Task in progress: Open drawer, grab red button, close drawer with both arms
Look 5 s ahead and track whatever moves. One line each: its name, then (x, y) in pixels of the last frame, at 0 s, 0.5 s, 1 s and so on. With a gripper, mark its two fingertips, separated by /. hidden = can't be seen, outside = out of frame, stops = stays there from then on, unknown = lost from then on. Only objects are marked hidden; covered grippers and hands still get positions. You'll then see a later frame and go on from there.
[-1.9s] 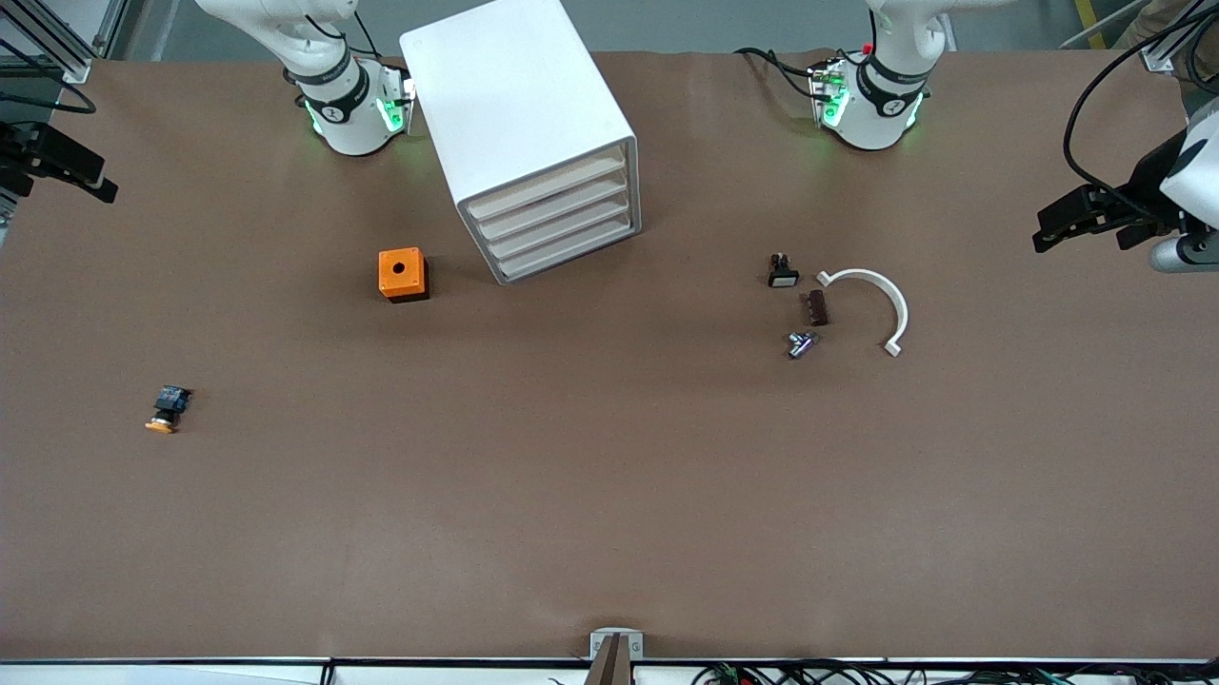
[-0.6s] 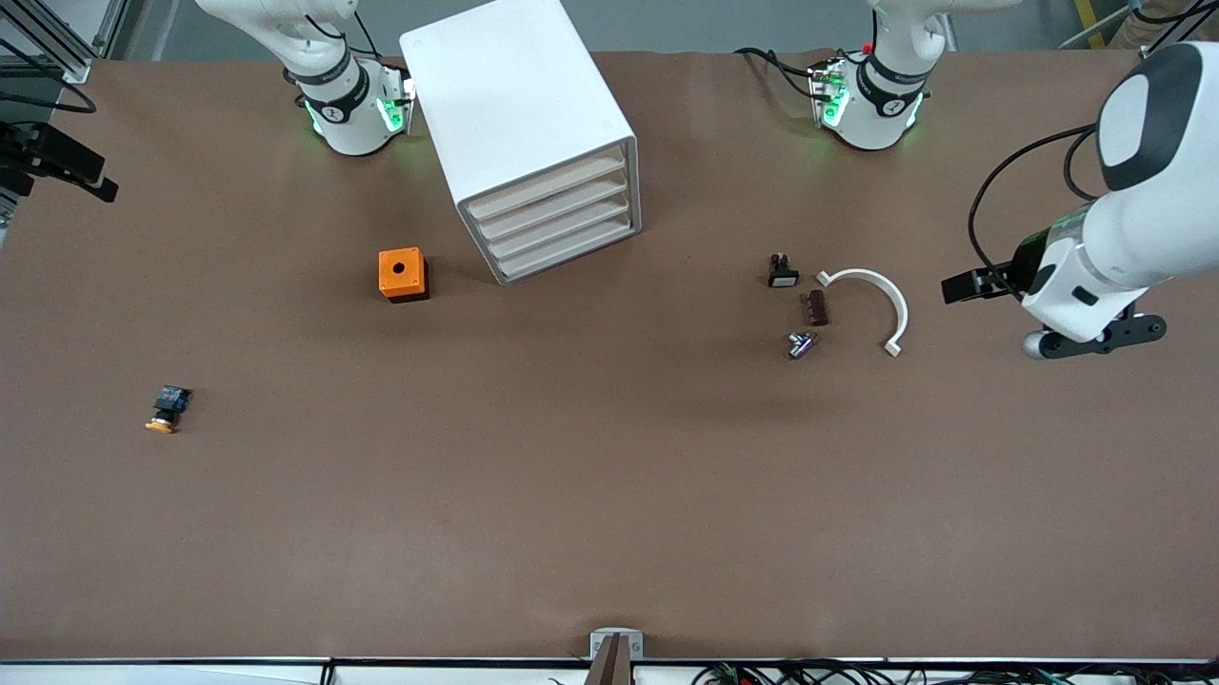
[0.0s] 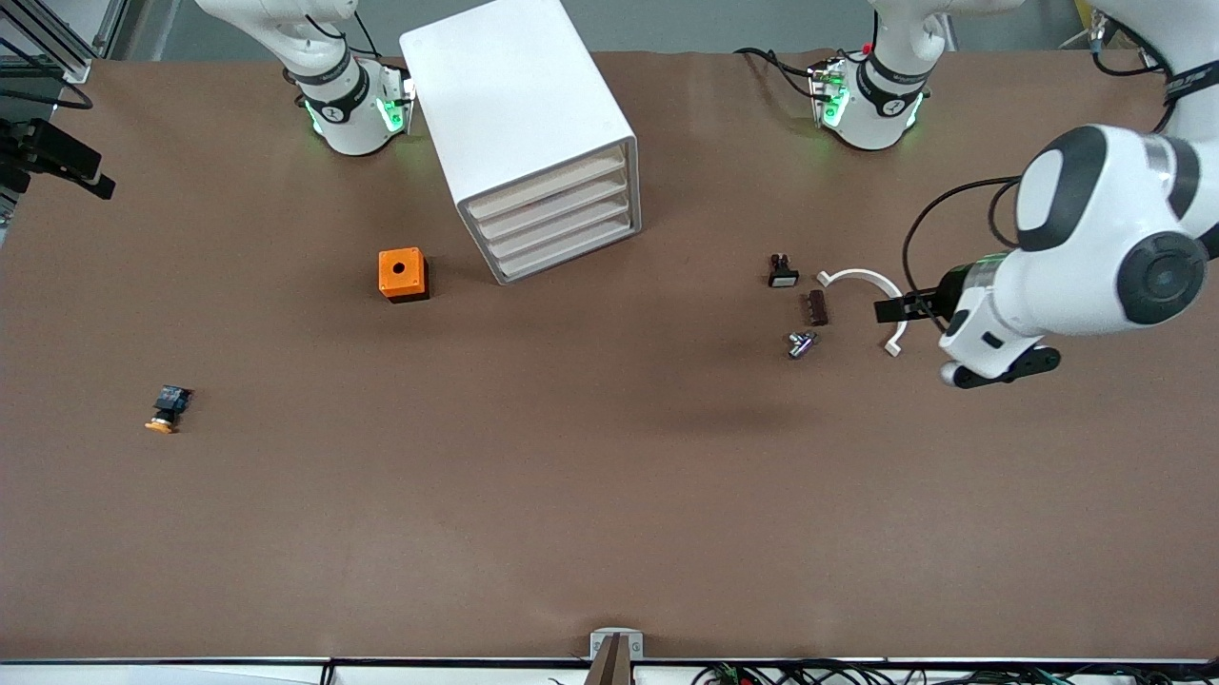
robot's left gripper: (881, 300)/(942, 285) (816, 297)/(873, 277) (746, 292)/(791, 256) (672, 289)/(699, 239) (639, 272)/(650, 223) (615, 237)/(620, 194) (605, 200)/(610, 170) (606, 183)/(609, 155) (599, 168)/(601, 153) (597, 160)/(598, 156) (601, 168)/(601, 164)
robot's right gripper: (31, 186)/(110, 192) (31, 188)/(109, 194) (65, 226)/(139, 232) (73, 244)/(145, 251) (66, 267)/(138, 277) (61, 283)/(131, 294) (73, 282)/(140, 299) (101, 279)/(160, 306) (115, 282)/(171, 314) (140, 286)/(193, 322) (192, 319)/(236, 360)

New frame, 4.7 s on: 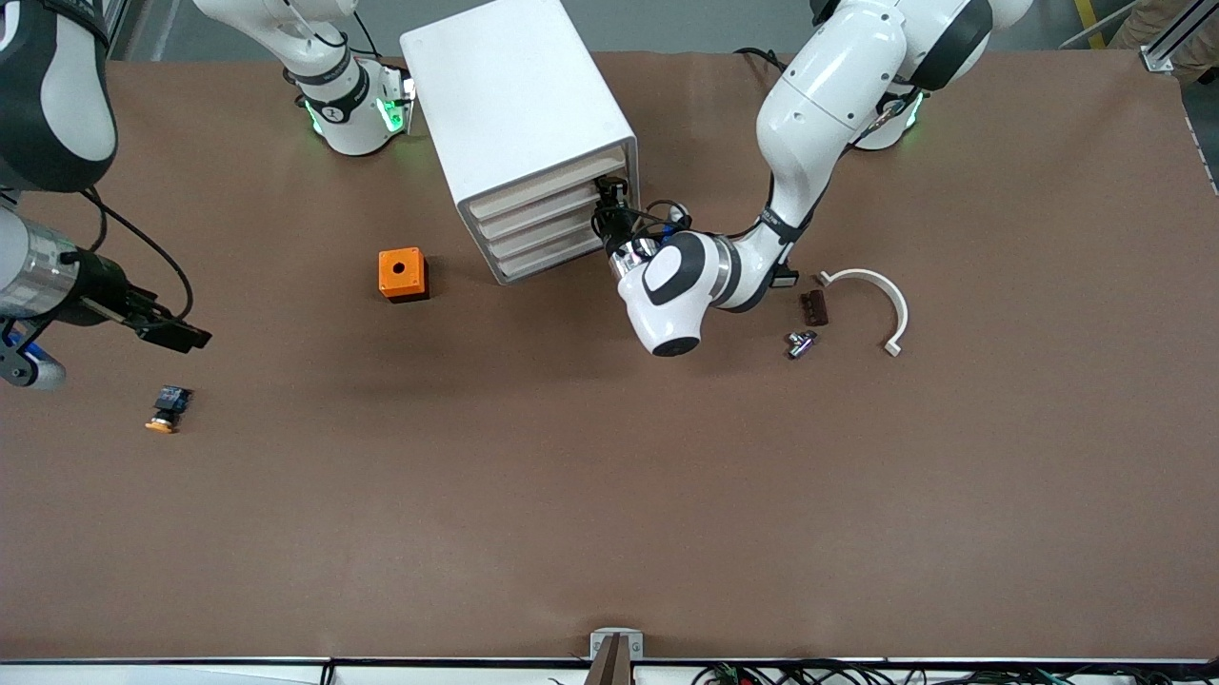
white cabinet drawer: (531, 156) (543, 183) (555, 209) (563, 228) (566, 235) stops
robot's left gripper: (598, 161)/(598, 157) (606, 180)/(606, 176) (622, 218)/(623, 212) (634, 244)/(635, 237) (635, 258)/(639, 233) (645, 290)/(659, 246) (666, 327)/(696, 278) (703, 355)/(739, 315) (719, 380)/(760, 343) (701, 388)/(747, 357) (704, 401)/(750, 367)
robot's right gripper: (155, 303)/(205, 340) (226, 314)/(269, 358) (336, 291)/(375, 339) (424, 289)/(459, 336) (474, 287)/(508, 333) (493, 287)/(526, 333) (524, 277)/(557, 321) (546, 253)/(583, 294) (555, 248)/(591, 288) stops

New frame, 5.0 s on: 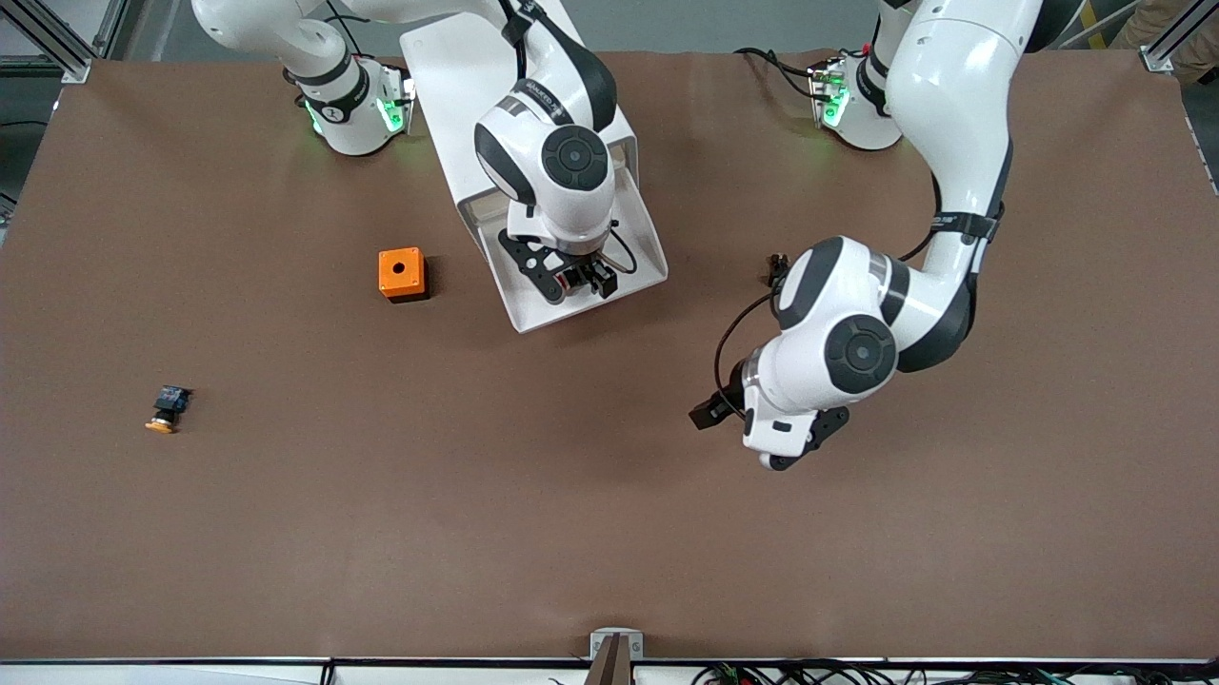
red button with black body: (579, 272) (579, 272) (579, 272) (579, 272) (579, 272) (572, 273) (502, 283) (388, 300) (273, 317) (202, 347) (186, 371)
robot's left gripper: (704, 401)/(750, 367) (683, 391)/(729, 360) (686, 394)/(729, 357) (689, 391)/(730, 353) (691, 388)/(730, 350) (688, 386)/(728, 348) (679, 380)/(720, 343) (652, 361)/(695, 327) (632, 344)/(677, 313) (608, 321)/(654, 293) (593, 305)/(639, 280)
robot's right gripper: (561, 246)/(596, 286) (563, 245)/(597, 285) (567, 243)/(599, 281) (576, 256)/(591, 273) (576, 257)/(591, 274) (574, 262)/(589, 280) (520, 262)/(537, 280) (382, 271)/(404, 287) (261, 286)/(284, 296) (192, 329)/(214, 335) (187, 360)/(208, 365)

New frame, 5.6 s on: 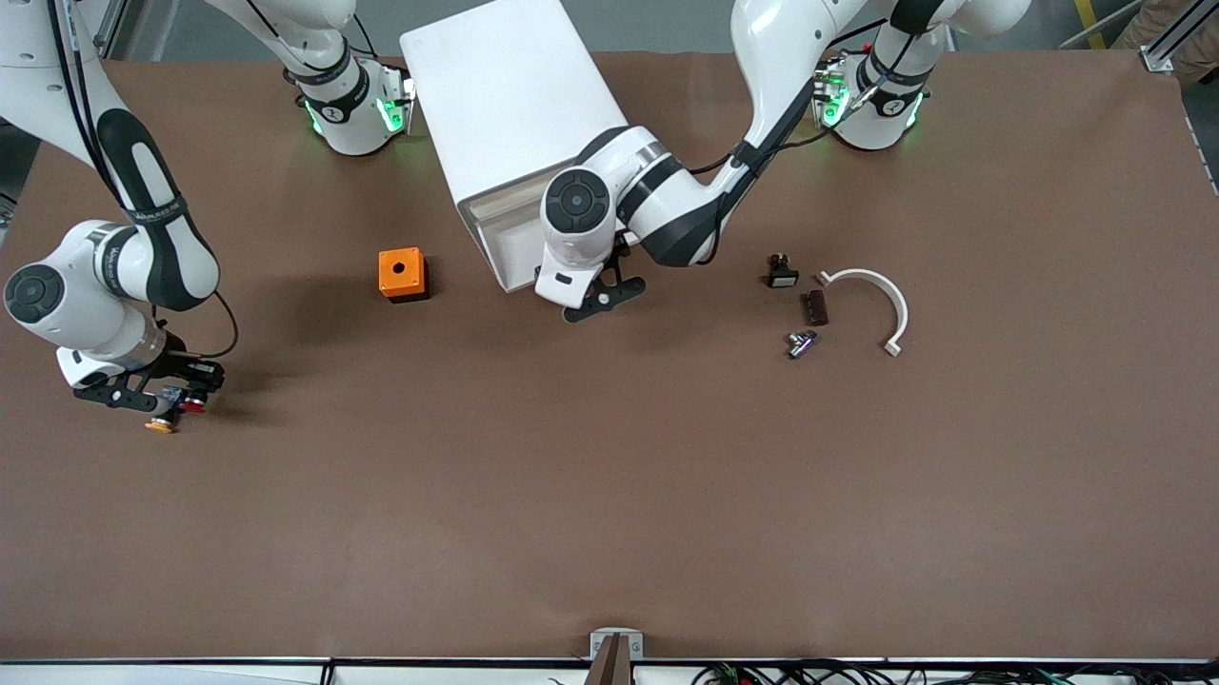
white cabinet drawer: (552, 204) (537, 169) (535, 165) stops
red button with black body: (196, 392) (204, 401) (205, 406) (206, 410) stops
robot's left gripper: (563, 271)/(610, 249) (542, 244)/(589, 223) (532, 225)/(578, 206) (529, 222)/(575, 202) (531, 233)/(577, 212) (577, 283)/(623, 252) (667, 321)/(710, 282) (711, 342)/(759, 306) (814, 310)/(874, 287) (917, 275)/(980, 261) (969, 247)/(1031, 240)
robot's right gripper: (195, 378)/(216, 382) (201, 389)/(222, 393) (203, 397)/(224, 401) (201, 403)/(222, 407) (181, 406)/(228, 414) (155, 388)/(208, 395) (71, 333)/(136, 339) (32, 309)/(101, 314) (35, 308)/(114, 310) (33, 307)/(112, 309) (9, 301)/(87, 305)

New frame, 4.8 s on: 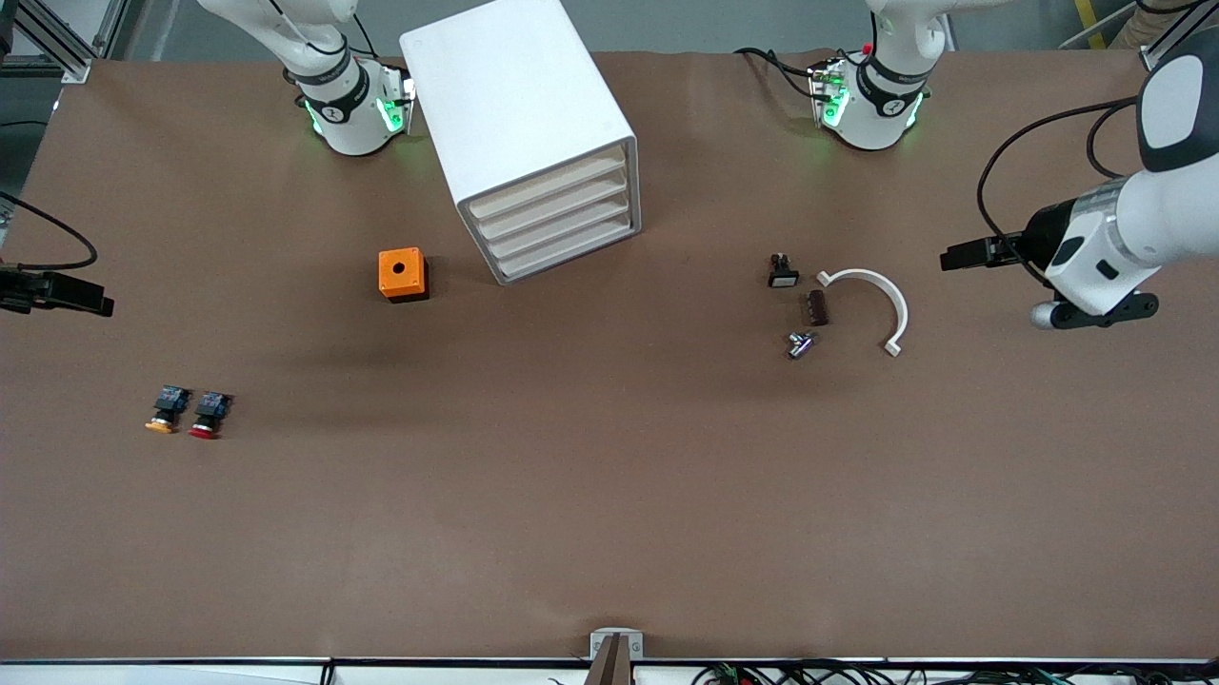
robot's left gripper: (947, 255)/(1008, 245) (995, 259)/(1063, 252) (1034, 304)/(1106, 297) (1046, 310)/(1121, 304) (1026, 308)/(1102, 304) (1034, 307)/(1111, 302) (1034, 308)/(1112, 304) (1029, 308)/(1110, 306) (1028, 308)/(1109, 306) (1037, 309)/(1118, 305) (1039, 309)/(1120, 306)
robot's right gripper: (32, 306)/(108, 309) outside/(66, 290) outside/(45, 261) outside/(25, 247) outside/(29, 222) outside/(28, 222) outside/(28, 222) outside/(28, 222) outside/(31, 224) stops

